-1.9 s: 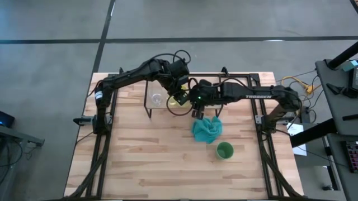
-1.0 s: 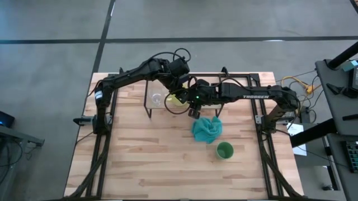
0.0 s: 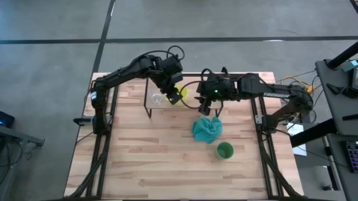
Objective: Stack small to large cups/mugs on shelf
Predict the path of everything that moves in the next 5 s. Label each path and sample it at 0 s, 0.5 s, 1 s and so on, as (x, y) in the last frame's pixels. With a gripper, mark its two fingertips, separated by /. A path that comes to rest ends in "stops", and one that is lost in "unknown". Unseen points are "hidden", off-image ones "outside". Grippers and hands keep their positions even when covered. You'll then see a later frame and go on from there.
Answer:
robot's left gripper: (176, 96)/(177, 97) (172, 94)/(173, 95) (168, 94)/(168, 96) (167, 95)/(168, 96) (167, 96)/(167, 97) (169, 97)/(169, 98) (173, 97)/(173, 98) (170, 92)/(171, 94) (170, 94)/(170, 95) (170, 95)/(171, 96) (172, 97)/(172, 98)

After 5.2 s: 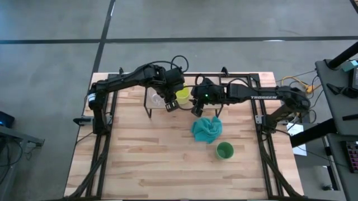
robot's right gripper: (189, 99)/(191, 95) (190, 99)/(192, 94) (189, 98)/(191, 94) (190, 98)/(191, 93) (189, 93)/(191, 89) (192, 95)/(194, 91) (191, 93)/(193, 89) (191, 91)/(193, 87) (191, 91)/(193, 87) (191, 91)/(193, 87) (193, 93)/(195, 88)

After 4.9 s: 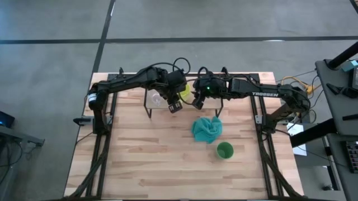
robot's left gripper: (177, 98)/(178, 100) (171, 101)/(172, 102) (168, 106)/(169, 108) (164, 107)/(165, 109) (161, 108)/(161, 109) (158, 108)/(158, 109) (157, 112)/(158, 113) (170, 117)/(171, 119) (174, 115)/(174, 117) stops
robot's right gripper: (191, 91)/(194, 87) (195, 97)/(197, 93) (194, 100)/(196, 95) (194, 102)/(196, 98) (194, 102)/(196, 97) (198, 105)/(199, 100) (215, 115)/(216, 110) (226, 130)/(227, 126) (225, 141)/(225, 137) (223, 142)/(224, 138) (226, 146)/(226, 141)

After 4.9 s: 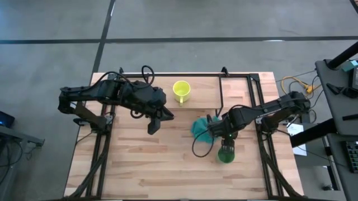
green cup: (225, 155) (225, 155) (225, 155) (225, 155) (225, 155) (224, 153) (221, 138) (211, 106) (213, 92) (212, 87) (212, 88)
robot's right gripper: (225, 145)/(226, 140) (225, 149)/(225, 145) (223, 149)/(223, 144) (225, 149)/(225, 144) (224, 149)/(224, 144) (223, 146)/(223, 146) (225, 133)/(225, 133) (217, 95)/(217, 95) (221, 78)/(221, 78) (217, 79)/(217, 79) (215, 80)/(215, 80)

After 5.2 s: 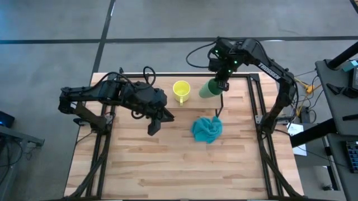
robot's left gripper: (174, 118)/(174, 119) (187, 101)/(188, 102) (201, 95)/(202, 96) (201, 91)/(201, 92) (200, 88)/(200, 90) (199, 89)/(200, 90) (200, 90)/(200, 91) (195, 87)/(195, 89) (175, 74)/(175, 75) (162, 76)/(163, 78) (153, 83)/(153, 85)
robot's right gripper: (215, 81)/(215, 81) (216, 83)/(216, 83) (216, 82)/(216, 82) (216, 83)/(216, 82) (214, 83)/(215, 80) (211, 81)/(212, 78) (211, 81)/(211, 79) (222, 76)/(222, 74) (240, 68)/(240, 66) (256, 76)/(256, 74) (263, 87)/(263, 84)

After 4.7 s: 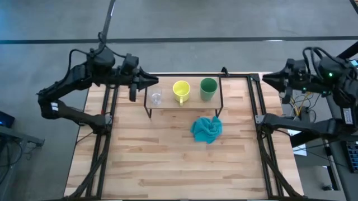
robot's left gripper: (159, 78)/(159, 80) (150, 89)/(150, 91) (147, 109)/(147, 111) (157, 117)/(157, 119) (163, 123)/(162, 124) (147, 121)/(146, 122) (138, 117)/(138, 118) (132, 114)/(131, 116) (132, 114)/(131, 115) (133, 113)/(132, 114) (135, 113)/(135, 114)
robot's right gripper: (261, 78)/(261, 76) (260, 91)/(260, 89) (254, 102)/(253, 100) (253, 111)/(252, 108) (251, 112)/(250, 110) (255, 113)/(254, 110) (255, 114)/(253, 112) (261, 114)/(259, 111) (260, 116)/(258, 114) (262, 118)/(261, 115) (253, 115)/(252, 112)

